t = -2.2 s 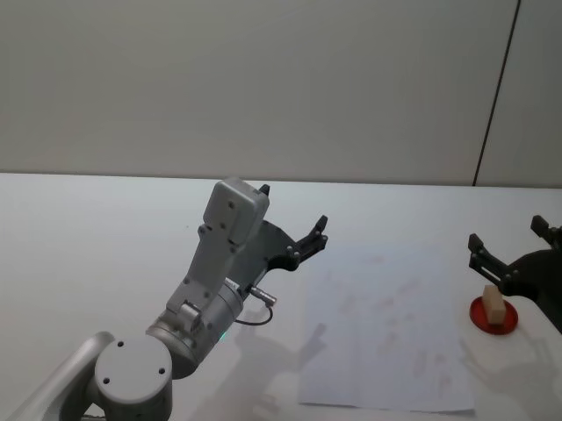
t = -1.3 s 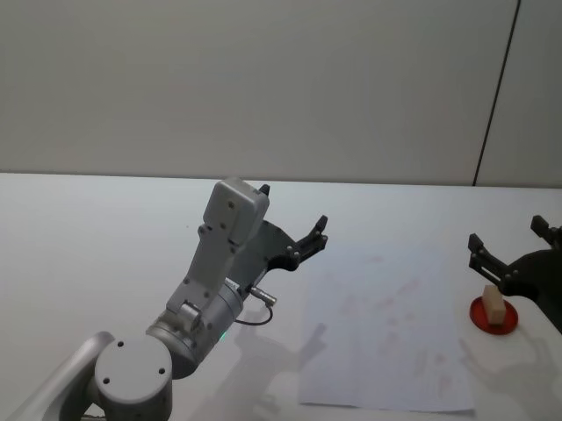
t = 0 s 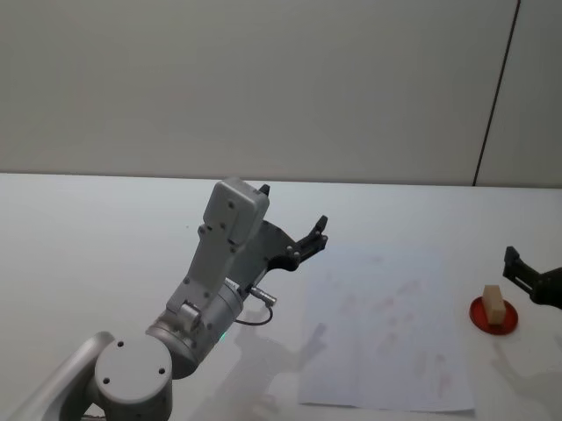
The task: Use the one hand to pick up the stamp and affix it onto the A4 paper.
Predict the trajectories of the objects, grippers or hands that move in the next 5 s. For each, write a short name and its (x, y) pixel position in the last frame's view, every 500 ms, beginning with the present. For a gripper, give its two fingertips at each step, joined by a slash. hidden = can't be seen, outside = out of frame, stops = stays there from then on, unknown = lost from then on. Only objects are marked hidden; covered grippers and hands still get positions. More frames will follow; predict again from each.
robot's right gripper: (508, 252)/outside (497, 259)/(558, 254) (487, 267)/(546, 265) (481, 278)/(538, 277) (477, 283)/(533, 282) (470, 287)/(525, 286) (468, 290)/(523, 288) (467, 291)/(521, 291) (465, 294)/(519, 293) (462, 295)/(513, 294) (472, 295)/(501, 294)

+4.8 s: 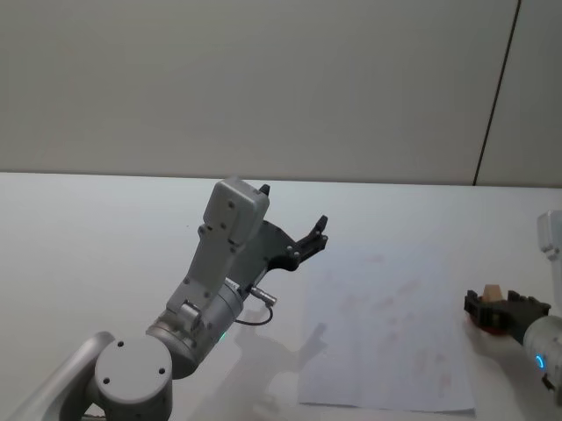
wooden stamp: (493, 304) (492, 304) (491, 305) (488, 306) (485, 302) (480, 276) (460, 228) (433, 205) (407, 205) (393, 216) (386, 227)
robot's right gripper: (467, 295)/(506, 294) (479, 295)/(494, 295) (481, 295)/(493, 295) (476, 299)/(489, 299) (472, 300)/(484, 300) (477, 270)/(489, 268) (457, 220)/(468, 215) (423, 196)/(433, 191) (395, 202)/(404, 196) (379, 216)/(388, 210) (376, 223)/(384, 218)

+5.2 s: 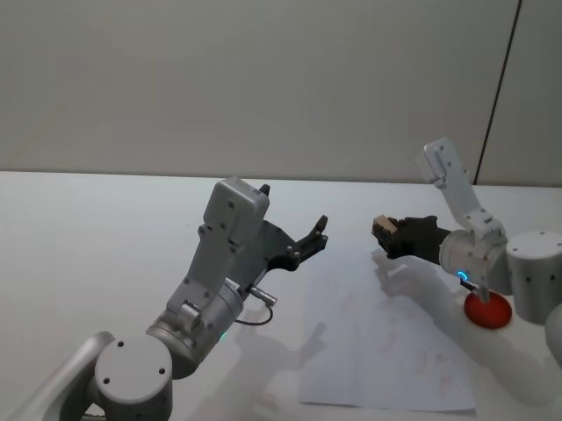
wooden stamp: (385, 232) (382, 241) (378, 250) (378, 256) (378, 259) (377, 261) (376, 262) (374, 262) stops
robot's right gripper: (375, 228)/(384, 223) (373, 239)/(382, 234) (369, 247)/(378, 241) (369, 254)/(377, 249) (368, 258)/(377, 252) (369, 260)/(377, 254) (367, 263)/(375, 257) (365, 262)/(373, 256) stops

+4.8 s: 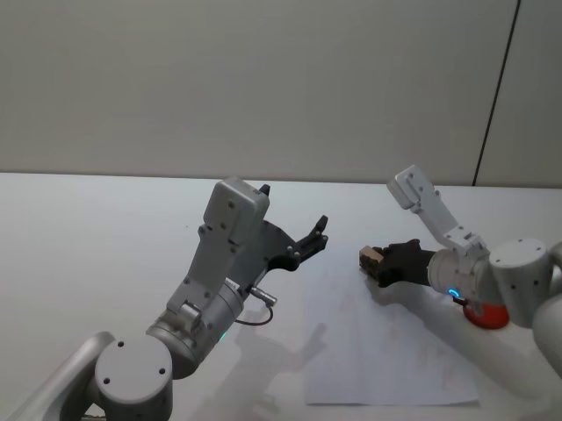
wooden stamp: (371, 261) (370, 261) (366, 252) (362, 227) (370, 211) (395, 215) (422, 223) (452, 239) (480, 260) (493, 273) (499, 284)
robot's right gripper: (362, 263)/(370, 256) (361, 265)/(369, 258) (357, 259)/(365, 252) (350, 226)/(358, 219) (355, 206)/(363, 198) (384, 215)/(393, 207) (413, 222)/(423, 214) (440, 235)/(451, 229) (470, 260)/(481, 254) (482, 269)/(493, 264) (488, 281)/(499, 276)

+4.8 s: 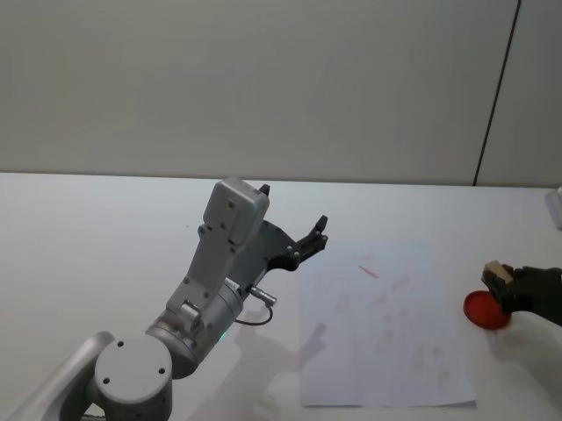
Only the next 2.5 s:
wooden stamp: (497, 280) (501, 290) (497, 296) (495, 298) (492, 300) (491, 302)
robot's right gripper: (486, 276)/(497, 271) (490, 287)/(501, 282) (486, 292)/(497, 288) (475, 297)/(501, 285) (465, 301)/(510, 281) (458, 286)/(504, 262)

